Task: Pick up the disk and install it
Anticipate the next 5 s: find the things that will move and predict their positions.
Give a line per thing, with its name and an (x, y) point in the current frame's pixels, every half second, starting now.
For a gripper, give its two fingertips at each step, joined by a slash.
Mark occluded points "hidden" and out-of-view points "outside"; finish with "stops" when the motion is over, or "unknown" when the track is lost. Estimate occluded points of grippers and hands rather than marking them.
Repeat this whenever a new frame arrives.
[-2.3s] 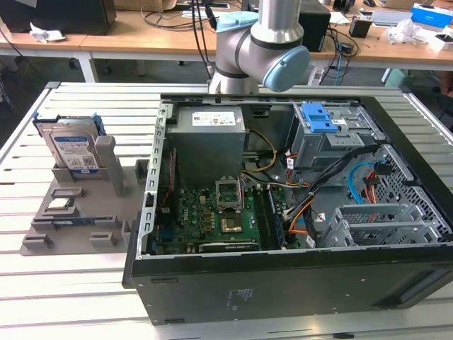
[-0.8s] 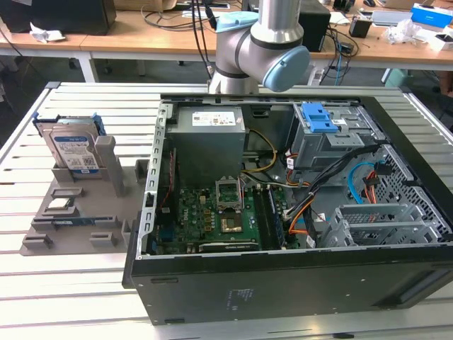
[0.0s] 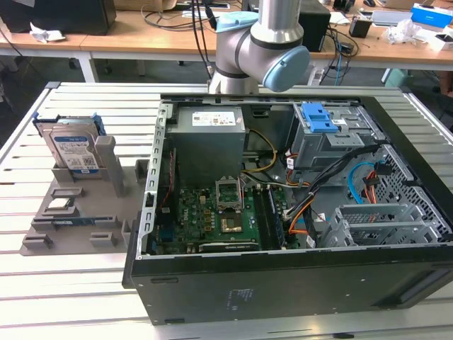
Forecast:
gripper: (8, 115)/(8, 115) (8, 115)/(8, 115) (8, 115)/(8, 115) (9, 115)/(9, 115) (9, 115)/(9, 115) (9, 115)/(9, 115) (9, 116)/(9, 116) (10, 116)/(10, 117) (14, 111)/(7, 123) (16, 108)/(5, 125) (20, 107)/(10, 123)

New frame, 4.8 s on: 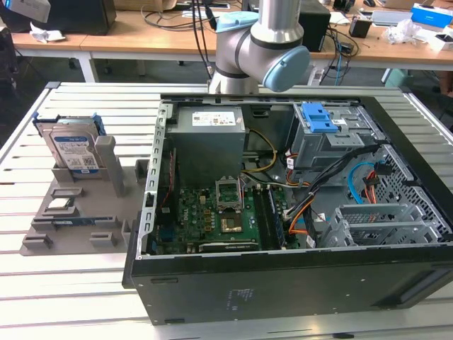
gripper: (17, 108)/(6, 125) (27, 104)/(17, 119) (37, 100)/(28, 115) (41, 100)/(32, 115) (42, 102)/(33, 117) (42, 103)/(34, 118) (44, 107)/(35, 122) (46, 111)/(38, 126) (50, 109)/(43, 124) (56, 110)/(49, 124) (60, 116)/(53, 130)

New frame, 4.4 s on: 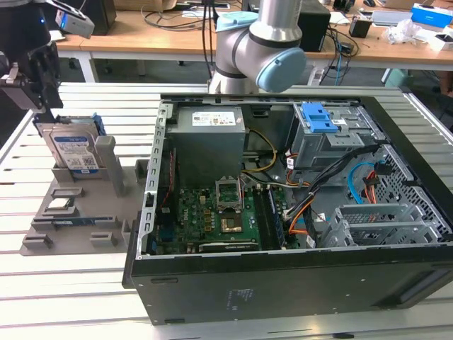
gripper: (56, 109)/(49, 123) (59, 114)/(52, 128) (61, 120)/(55, 134) (62, 122)/(56, 136) (63, 123)/(56, 137) (63, 124)/(57, 138) (63, 126)/(57, 139) (64, 127)/(58, 141) (65, 129)/(59, 143) stops

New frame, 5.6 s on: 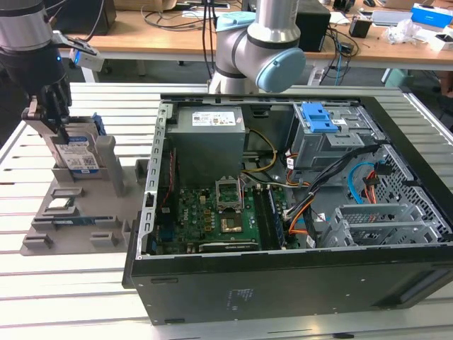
hard disk in blue caddy: (74, 148) (74, 148) (74, 148) (74, 148) (73, 145) (72, 142) (70, 138) (69, 134) (68, 130) (67, 126) (65, 123)
gripper: (65, 134)/(61, 144) (65, 134)/(61, 144) (65, 134)/(61, 144) (65, 134)/(61, 144) (64, 131)/(60, 141) (62, 127)/(58, 136) (61, 123)/(57, 132) (59, 118)/(55, 128) (58, 114)/(53, 124) (56, 110)/(51, 119) (55, 107)/(50, 116)

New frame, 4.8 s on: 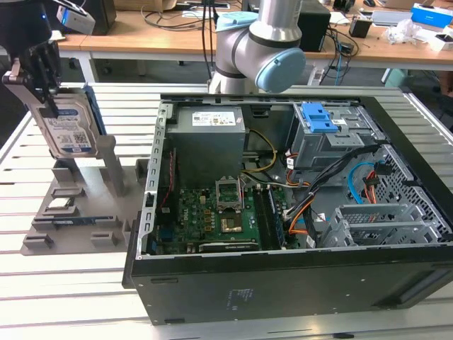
hard disk in blue caddy: (66, 124) (65, 121) (64, 118) (63, 115) (61, 110) (59, 105) (58, 100) (56, 95) (54, 89) (52, 83) (50, 78)
gripper: (56, 108)/(51, 117) (55, 105)/(50, 114) (53, 101)/(48, 111) (52, 98)/(47, 107) (51, 94)/(46, 103) (49, 88)/(44, 97) (46, 81)/(41, 90) (44, 74)/(38, 83) (42, 69)/(36, 78) (40, 64)/(34, 72) (38, 58)/(31, 66)

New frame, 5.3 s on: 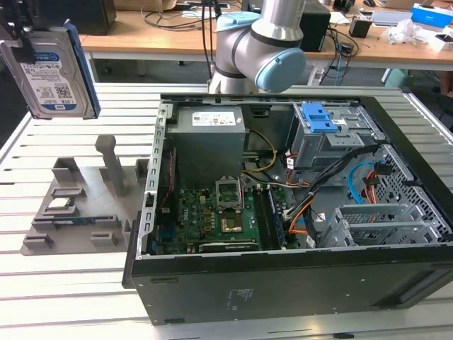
hard disk in blue caddy: (49, 74) (47, 68) (44, 62) (42, 56) (39, 49) (36, 42) (33, 35) (31, 28) (28, 21) (25, 14) (23, 8)
gripper: (36, 53)/(30, 62) (34, 47)/(27, 55) (32, 41)/(25, 49) (29, 34)/(22, 43) (26, 26)/(19, 34) (23, 18)/(15, 25) (20, 10)/(12, 18) (18, 3)/(9, 11) outside/(6, 1) outside outside

